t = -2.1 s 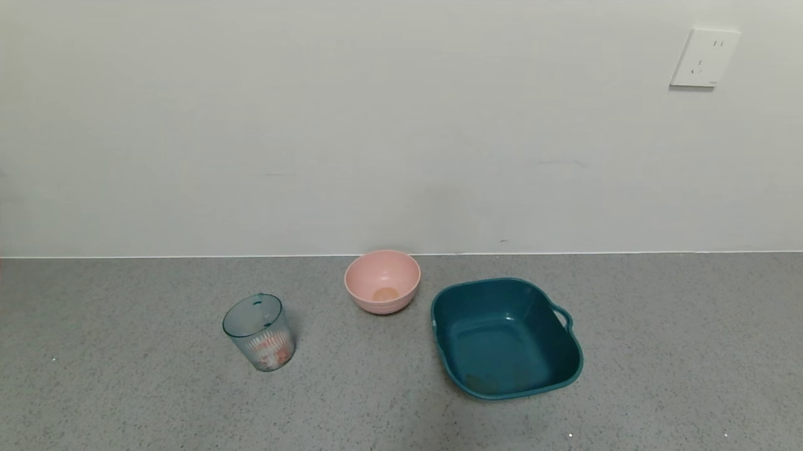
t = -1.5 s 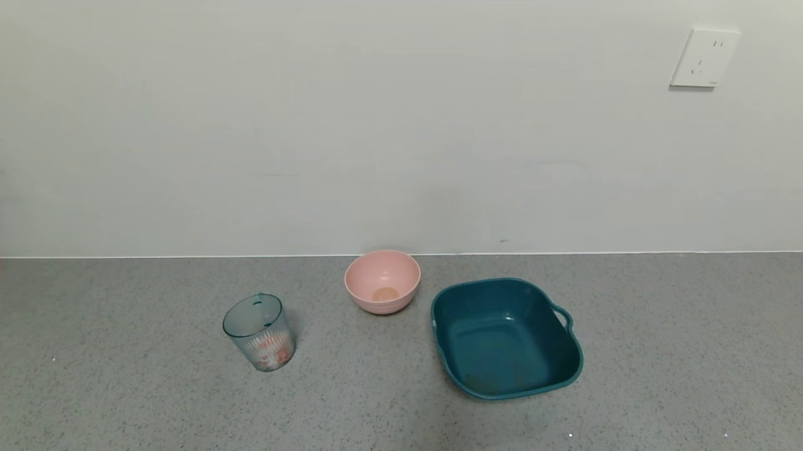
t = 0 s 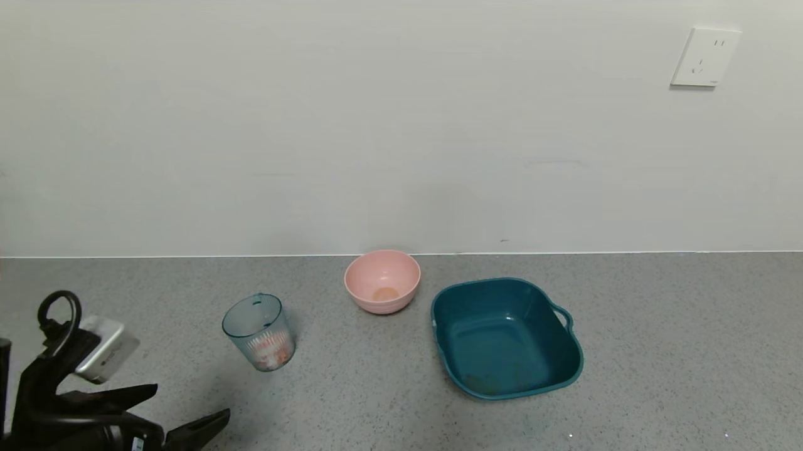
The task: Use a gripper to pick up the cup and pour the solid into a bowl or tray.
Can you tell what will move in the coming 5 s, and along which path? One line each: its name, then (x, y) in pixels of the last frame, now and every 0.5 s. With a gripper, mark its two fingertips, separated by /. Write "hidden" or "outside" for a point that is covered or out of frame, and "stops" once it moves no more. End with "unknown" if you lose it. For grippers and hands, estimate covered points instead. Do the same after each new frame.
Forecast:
clear blue ribbed cup: (260, 332) (260, 332) (260, 332) (260, 332) (261, 331) (266, 327) (273, 322) (275, 320) stops
small orange and white pieces: (271, 350) (271, 350) (271, 350) (271, 349) (272, 348) (276, 345) (282, 341) (284, 339) stops
robot's left gripper: (150, 387)/(222, 408) (184, 368)/(252, 382) (209, 358)/(272, 368) (220, 357)/(280, 364) (229, 343)/(288, 346) (236, 339)/(293, 343) (245, 332)/(300, 335) (247, 334)/(302, 337) (246, 333)/(301, 335) (249, 331)/(305, 333) (253, 326)/(308, 328)

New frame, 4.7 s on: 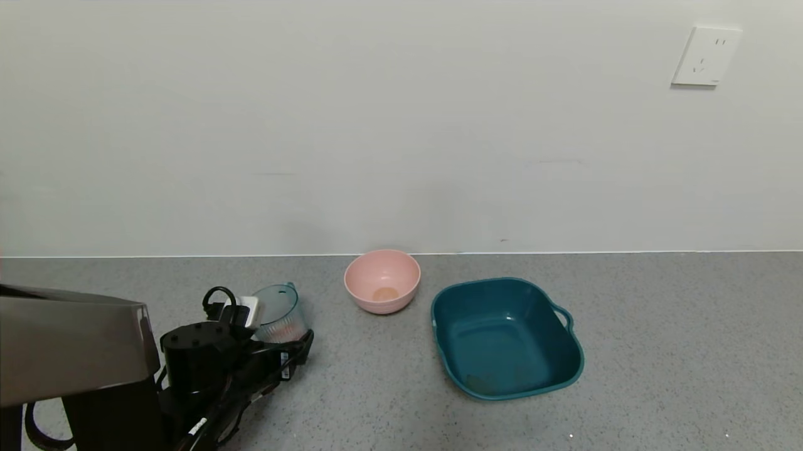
clear blue ribbed cup: (279, 318) (281, 317) (282, 316) (281, 312) (271, 298) (271, 278) (315, 254) (359, 230) (394, 222) (417, 234) (436, 235)
small orange and white pieces: (287, 337) (290, 336) (291, 334) (289, 331) (280, 319) (278, 303) (314, 279) (350, 255) (375, 244) (395, 247) (413, 239)
robot's left gripper: (251, 330)/(307, 332) (253, 323)/(309, 324) (261, 321)/(302, 322) (258, 316)/(300, 317) (246, 305)/(291, 309) (236, 269)/(285, 277) (252, 224)/(306, 245) (311, 212)/(360, 243) (370, 210)/(408, 249) (414, 213)/(431, 259) (432, 221)/(430, 268)

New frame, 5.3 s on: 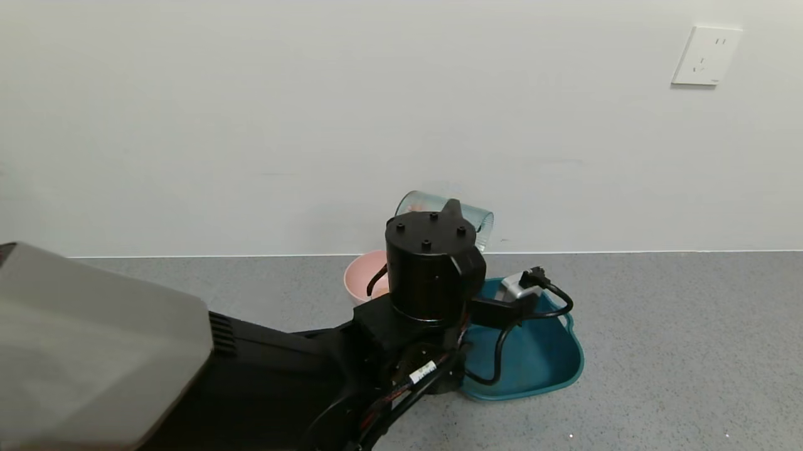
clear blue ribbed cup: (443, 225) (476, 251) (483, 263) (488, 273) (491, 281) (487, 277) (475, 258) (442, 242) (409, 225) (372, 213) (334, 219)
small orange and white pieces: (423, 227) (461, 255) (478, 296) (495, 338) (505, 370) stops
robot's left gripper: (447, 207)/(437, 253) (488, 236)/(462, 274) (510, 267)/(473, 297) (512, 277)/(471, 301) (513, 277)/(469, 297) (512, 278)/(467, 298) (494, 251)/(457, 281) (455, 216)/(435, 258) (404, 205)/(412, 250) (355, 196)/(387, 234) (302, 213)/(350, 236)

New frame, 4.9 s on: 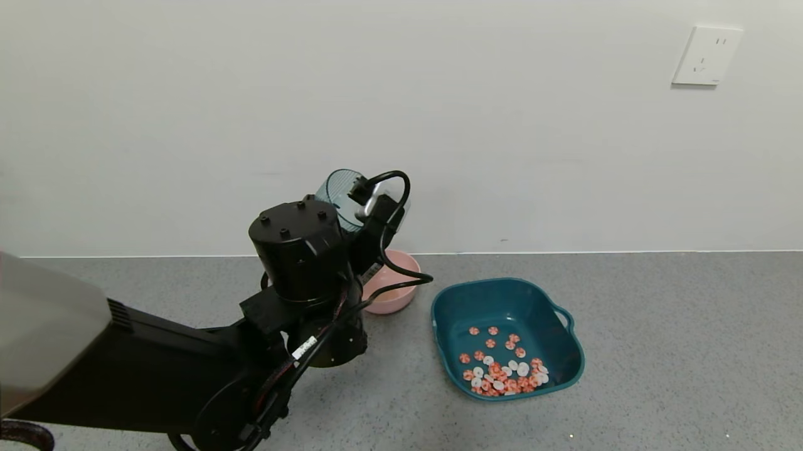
clear blue ribbed cup: (339, 212) (320, 239) (307, 255) (295, 271) (282, 287) (280, 307) (282, 319) (283, 323) stops
robot's left gripper: (311, 203)/(356, 230) (290, 236)/(340, 250) (285, 247)/(333, 253) (263, 264)/(308, 269) (260, 285)/(303, 290) (255, 305)/(297, 308) (257, 321)/(298, 324) (259, 323)/(300, 327) (259, 326)/(304, 330) (254, 328)/(306, 334) (227, 336)/(288, 342)

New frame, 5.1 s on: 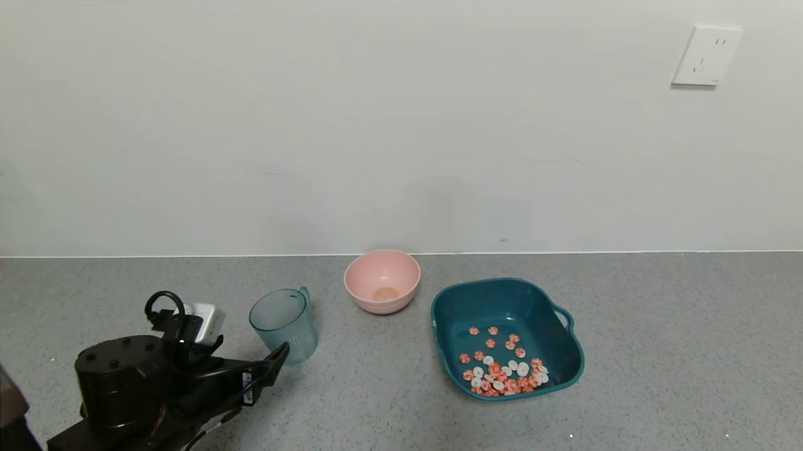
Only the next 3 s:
robot's left gripper: (221, 339)/(283, 345) (165, 350)/(241, 349) (90, 393)/(183, 395) outside outside outside outside

